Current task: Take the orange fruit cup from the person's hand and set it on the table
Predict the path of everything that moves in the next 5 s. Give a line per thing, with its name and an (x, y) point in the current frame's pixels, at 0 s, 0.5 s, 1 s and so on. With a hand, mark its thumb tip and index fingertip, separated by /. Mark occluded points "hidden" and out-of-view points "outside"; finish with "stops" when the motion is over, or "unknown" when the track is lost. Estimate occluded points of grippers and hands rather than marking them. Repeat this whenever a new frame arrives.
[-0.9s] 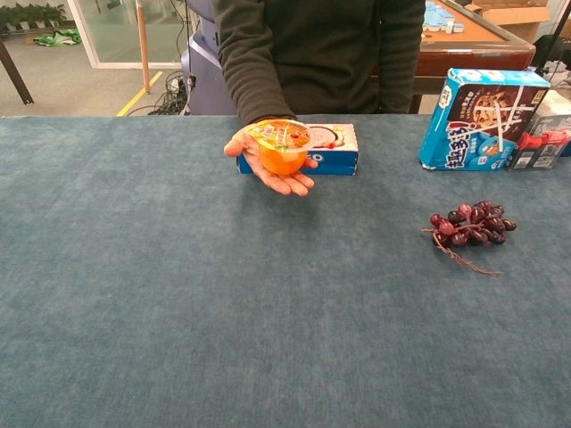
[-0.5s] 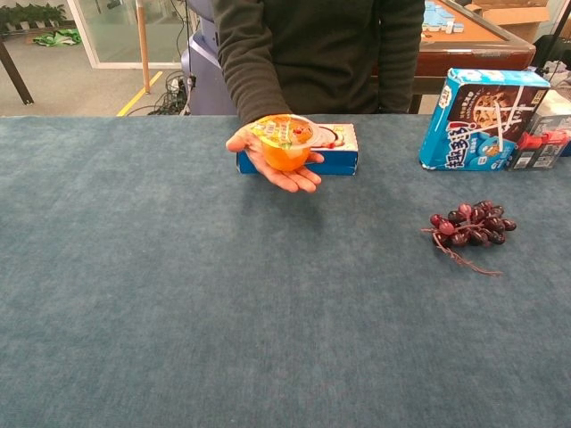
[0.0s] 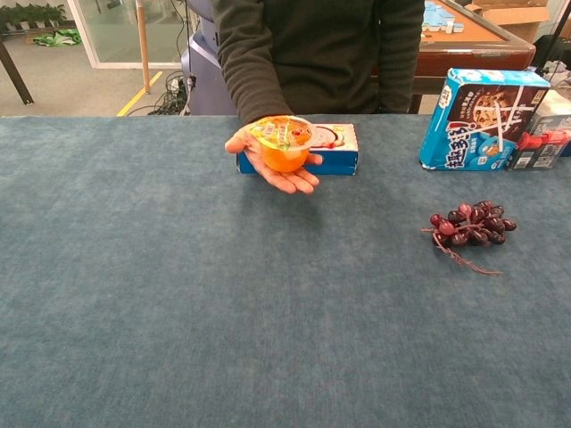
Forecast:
orange fruit cup: (285, 143) (285, 143) (285, 143) (286, 142) (287, 141) (286, 141) (285, 140) (284, 139) (287, 140) (294, 118) (367, 118)
right robot hand: outside outside outside (454, 154)/(403, 74) (371, 157)/(322, 79) (320, 157)/(275, 86) (290, 159)/(249, 96) (281, 166)/(243, 108) (278, 161)/(257, 119) (285, 140)/(265, 94) (360, 142)/(333, 95)

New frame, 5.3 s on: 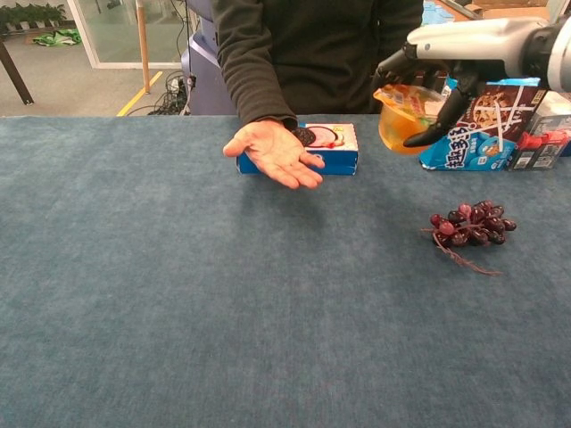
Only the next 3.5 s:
orange fruit cup: (410, 118) (421, 173) (401, 208) (387, 223) (389, 225) stops
human hand on the left: (227, 152)/(295, 186) (227, 152)/(294, 187) (226, 152)/(284, 183) (225, 155)/(283, 180) (216, 142)/(274, 162) (185, 128)/(222, 147) (174, 129)/(193, 149) (180, 134)/(193, 154)
right robot hand: (405, 144)/(374, 95) (418, 201)/(382, 164) (399, 237)/(364, 202) (384, 244)/(337, 194) (411, 205)/(356, 136) (513, 164)/(461, 85) outside outside

